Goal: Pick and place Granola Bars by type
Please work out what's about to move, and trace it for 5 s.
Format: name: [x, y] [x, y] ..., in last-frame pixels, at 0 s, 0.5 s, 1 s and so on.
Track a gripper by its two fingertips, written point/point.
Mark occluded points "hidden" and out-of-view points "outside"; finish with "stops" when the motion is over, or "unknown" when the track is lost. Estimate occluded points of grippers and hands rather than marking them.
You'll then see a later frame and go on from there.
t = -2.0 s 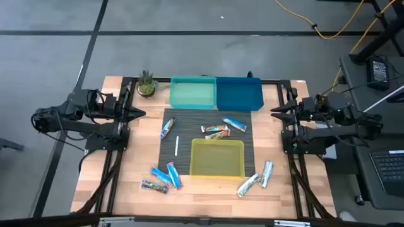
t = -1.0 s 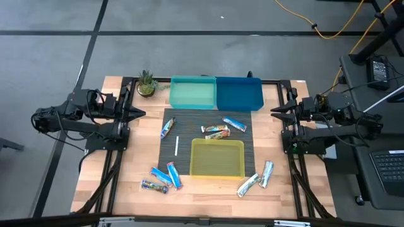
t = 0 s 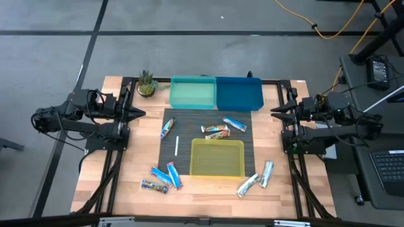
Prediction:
robot's left gripper: [147, 113]/[147, 114] [147, 113]/[147, 114] [147, 113]/[147, 114] [147, 113]/[146, 113] [146, 109]/[146, 109] [147, 91]/[148, 92] [157, 98]/[160, 102] [162, 109]/[167, 115] [168, 117]/[174, 125] [168, 120]/[174, 127] [170, 124]/[174, 128]
robot's right gripper: [270, 115]/[270, 111] [270, 115]/[270, 111] [270, 115]/[270, 111] [271, 114]/[270, 111] [271, 113]/[271, 109] [257, 103]/[257, 100] [244, 99]/[246, 95] [243, 97]/[247, 89] stops

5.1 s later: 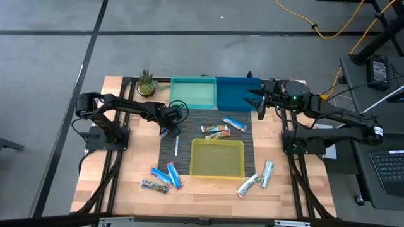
dark blue granola bar: [167, 128] [170, 129] [180, 96] [182, 84] [189, 66] [189, 70] [188, 82] [187, 93] stops
robot's left gripper: [171, 124]/[174, 128] [176, 125]/[177, 126] [183, 94]/[184, 95] [182, 84]/[183, 86] [194, 60]/[194, 62] [191, 75]/[192, 76] [189, 91]/[190, 91] [190, 91]/[191, 92] [188, 88]/[190, 90] [190, 81]/[192, 84] [187, 112]/[189, 116]

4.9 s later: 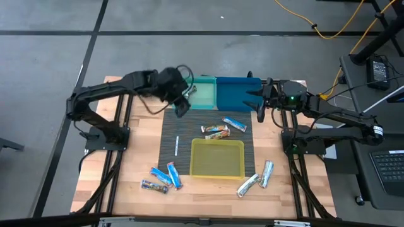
dark blue granola bar: [155, 187] [155, 187] [155, 187] [155, 187] hidden hidden hidden hidden [155, 160] [164, 148] [184, 123]
robot's left gripper: [189, 103]/[191, 107] [181, 145]/[182, 149] [163, 173]/[164, 178] [155, 186]/[155, 192] [152, 185]/[154, 195] [156, 181]/[158, 193] [157, 182]/[158, 191] [155, 186]/[155, 187] [158, 164]/[158, 165] [165, 145]/[165, 146] [197, 119]/[197, 120]
robot's right gripper: [243, 102]/[245, 93] [242, 103]/[245, 94] [242, 103]/[245, 94] [242, 102]/[245, 94] [242, 103]/[245, 94] [242, 106]/[244, 97] [242, 107]/[244, 98] [242, 106]/[244, 98] [242, 106]/[244, 98] [242, 106]/[244, 98] [236, 109]/[236, 100]

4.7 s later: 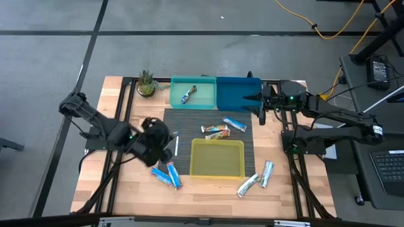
dark blue granola bar: [170, 140] [193, 112] [203, 98] [204, 94] [204, 92] [205, 91] [205, 90] [207, 91] [208, 85] [205, 74] [201, 74]
robot's left gripper: [173, 136]/[174, 137] [203, 106]/[204, 107] [205, 94]/[206, 95] [206, 91]/[206, 92] [206, 89]/[207, 90] [207, 88]/[207, 89] [206, 88]/[208, 90] [200, 97]/[203, 108] [202, 108]/[205, 118] stops
robot's right gripper: [241, 106]/[243, 98] [233, 108]/[233, 99] [222, 105]/[220, 93] [206, 104]/[203, 90] [204, 103]/[200, 90] [203, 99]/[201, 91] [202, 97]/[201, 93] [206, 96]/[205, 92] [207, 95]/[207, 91] [206, 69]/[207, 66] [202, 84]/[203, 81]

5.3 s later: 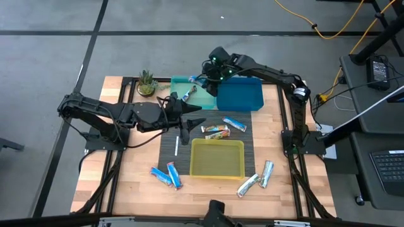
dark blue granola bar: [200, 82] [202, 90] [200, 94] [199, 99] stops
robot's left gripper: [202, 108]/[206, 118] [203, 105]/[206, 115] [203, 106]/[206, 116] [203, 106]/[206, 116] [200, 117]/[203, 128] [184, 140]/[187, 149] [166, 162]/[169, 171] [153, 167]/[155, 176] [155, 166]/[153, 176] [163, 172]/[162, 181] [163, 174]/[162, 181]
robot's right gripper: [203, 87]/[204, 85] [207, 93]/[208, 91] [208, 96]/[209, 93] [207, 97]/[208, 93] [206, 98]/[207, 94] [207, 92]/[207, 87] [219, 95]/[219, 90] [237, 104]/[238, 99] [237, 113]/[238, 108] [235, 123]/[236, 117] [236, 124]/[236, 119]

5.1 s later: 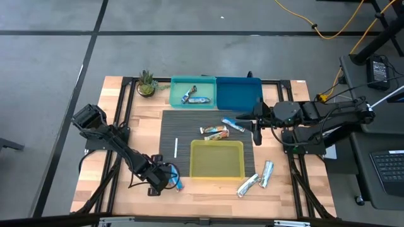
light blue snack bar: [167, 180] [163, 185] [175, 175] [189, 166] [205, 156] [220, 141] [219, 146] [215, 151] [209, 152] [208, 153] [210, 156]
robot's left gripper: [162, 176]/[162, 182] [160, 184]/[160, 185] [173, 175]/[172, 177] [180, 166]/[180, 167] [200, 154]/[201, 156] [216, 140]/[217, 141] [216, 150]/[216, 151] [209, 148]/[209, 149] [207, 153]/[207, 154] [206, 154]/[206, 155] [206, 154]/[207, 157]
robot's right gripper: [236, 124]/[236, 119] [236, 121]/[237, 116] [236, 121]/[237, 116] [236, 121]/[237, 116] [238, 122]/[238, 117] [245, 116]/[246, 110] [247, 119]/[248, 113] stops

